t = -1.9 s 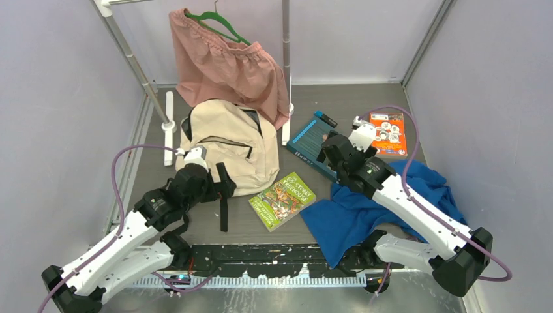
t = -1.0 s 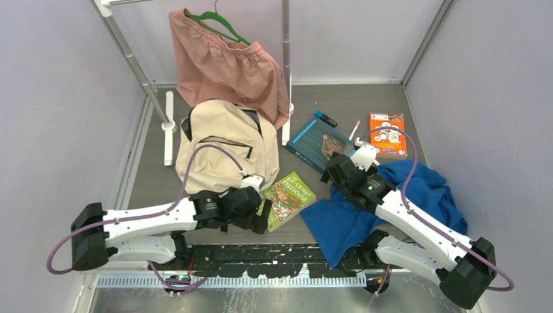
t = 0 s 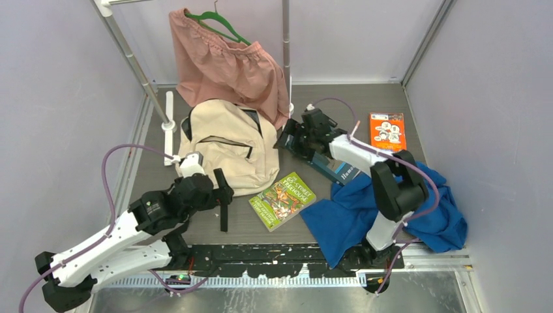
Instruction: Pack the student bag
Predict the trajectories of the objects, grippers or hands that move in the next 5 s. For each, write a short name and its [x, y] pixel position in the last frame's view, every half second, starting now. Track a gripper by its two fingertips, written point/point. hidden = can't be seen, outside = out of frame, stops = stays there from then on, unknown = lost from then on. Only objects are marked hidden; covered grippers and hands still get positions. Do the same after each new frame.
beige backpack: [228, 148] [227, 148] [218, 154] [219, 156] [212, 169] [207, 177] [203, 184] stops
robot's left gripper: [207, 196]/[233, 191] [201, 214]/[224, 203] [196, 202]/[214, 185] [200, 187]/[201, 187] [169, 149]/[170, 149] [154, 159]/[179, 142] [217, 157]/[245, 155] [238, 160]/[258, 160] [231, 160]/[231, 160] [195, 145]/[196, 145] [179, 150]/[179, 150]
robot's right gripper: [275, 147]/[293, 156] [270, 157]/[271, 157] [258, 162]/[259, 162] [258, 169]/[258, 169] [222, 203]/[228, 198] [262, 195]/[283, 184] [294, 165]/[316, 170] [299, 169]/[321, 175] [299, 169]/[321, 175] [300, 169]/[322, 175] [329, 160]/[351, 170]

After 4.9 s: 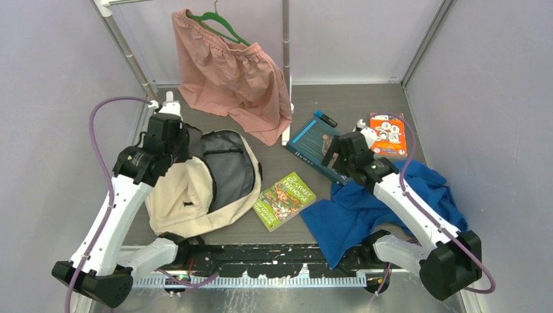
robot's left gripper: [184, 150]/[185, 150] [198, 151]/[218, 150] [229, 165]/[251, 167] [241, 172]/[260, 174] stops
robot's right gripper: [325, 160]/[347, 169] [329, 164]/[350, 175] [342, 170]/[361, 184] [342, 169]/[355, 182] [347, 170]/[347, 170] [342, 172]/[352, 181] [345, 160]/[351, 167] [343, 168]/[355, 182] [357, 158]/[372, 175] [345, 154]/[358, 169] [350, 158]/[350, 158]

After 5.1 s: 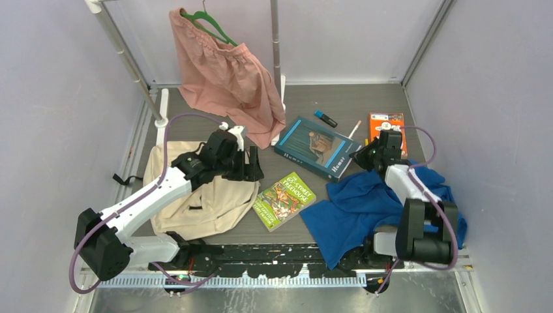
teal Humor book: [318, 149] [319, 156] [306, 166] [298, 173] [296, 177] [297, 179] [299, 178] [310, 172] [323, 165] [327, 163] [327, 163]
robot's left gripper: [244, 175]/[263, 176] [245, 167]/[265, 170] [247, 165]/[268, 170] [249, 173]/[267, 168] [256, 175]/[268, 173] [258, 176]/[268, 174] [260, 181]/[271, 179] [264, 180]/[275, 178] [247, 161]/[266, 159] [236, 173]/[253, 172] [237, 169]/[238, 169]
robot's right gripper: [351, 156]/[352, 156] [357, 158]/[357, 159] [345, 159]/[346, 159] [335, 171]/[335, 171] [332, 175]/[336, 182] [327, 176]/[335, 192] [324, 173]/[328, 186] [325, 173]/[327, 180] [338, 165]/[339, 166] [346, 165]/[347, 166] [346, 165]/[347, 166]

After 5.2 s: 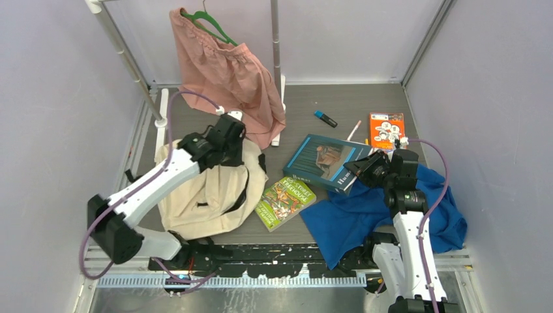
beige backpack: [211, 186] [221, 186] [227, 189] [228, 189] [229, 185] [231, 181] [231, 181] [230, 180] [230, 179] [232, 179] [233, 183]
teal Humor book: [327, 163] [328, 166] [329, 170] [329, 170] [330, 160] [310, 160] [271, 179] [250, 177] [235, 177] [232, 177] hidden
robot's left gripper: [239, 160]/[240, 160] [241, 163]/[249, 164] [246, 173]/[268, 176] [267, 179]/[274, 181] [255, 164]/[256, 164] [239, 156]/[240, 156] [239, 152]/[240, 152] [245, 153]/[246, 153] [245, 151]/[245, 151] [242, 149]/[242, 149] [241, 161]/[263, 164]
robot's right gripper: [346, 165]/[347, 166] [346, 164]/[347, 166] [347, 169]/[349, 170] [347, 169]/[349, 171] [349, 167]/[350, 168] [335, 146]/[336, 147] [298, 175]/[299, 176] [255, 169]/[256, 170] [235, 164]/[247, 170] [263, 162]/[286, 167] [346, 143]/[368, 156]

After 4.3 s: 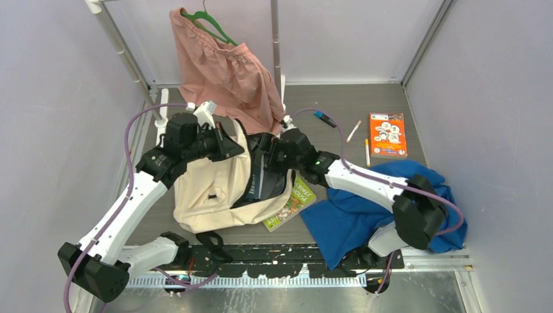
green Treehouse book: [283, 201] [283, 201] [283, 201] [282, 202] [281, 202] [280, 202] [293, 192] [302, 184] [300, 183] [308, 175] [300, 174]
robot's left gripper: [243, 149]/[243, 149] [236, 155]/[254, 154] [245, 166]/[267, 171] [253, 177]/[275, 183] [253, 178]/[275, 183] [255, 180]/[277, 185] [256, 181]/[278, 185] [261, 180]/[283, 186] [263, 182]/[285, 188] [263, 179]/[285, 186] [260, 159]/[278, 162]
robot's right gripper: [244, 161]/[263, 168] [341, 137]/[365, 149] [316, 170]/[333, 178] [304, 187]/[314, 196] [304, 187]/[314, 196] [303, 198]/[307, 201] [318, 182]/[319, 182] [321, 161]/[335, 167] [308, 181]/[315, 187] [319, 171]/[322, 173] [319, 164]/[322, 164]

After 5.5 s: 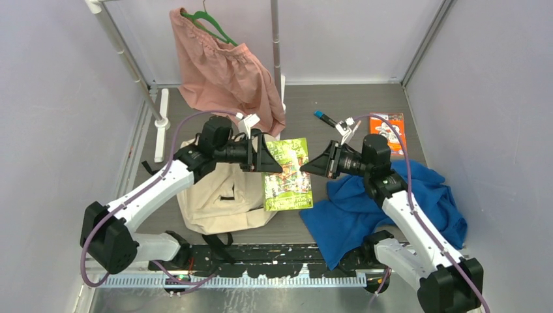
green Treehouse book: [287, 175] [278, 165] [274, 143] [278, 139] [286, 141] [321, 149] [346, 166] [341, 168] [320, 166] [286, 175] [276, 181]
robot's left gripper: [273, 171]/[282, 170] [264, 158]/[268, 157] [266, 144]/[269, 142] [269, 140]/[271, 138] [265, 143]/[268, 140] [259, 151]/[281, 149] [270, 170]/[291, 175] [277, 165]/[278, 165] [248, 145]/[248, 145] [247, 153]/[247, 153] [250, 153]/[251, 153]
robot's right gripper: [302, 167]/[303, 167] [309, 155]/[320, 165] [300, 161]/[301, 175] [292, 149]/[288, 160] [289, 150]/[288, 153] [339, 147]/[341, 152] [352, 169]/[357, 174] [350, 169]/[354, 174] [329, 163]/[333, 166] [297, 174]/[299, 176] [272, 177]/[276, 180]

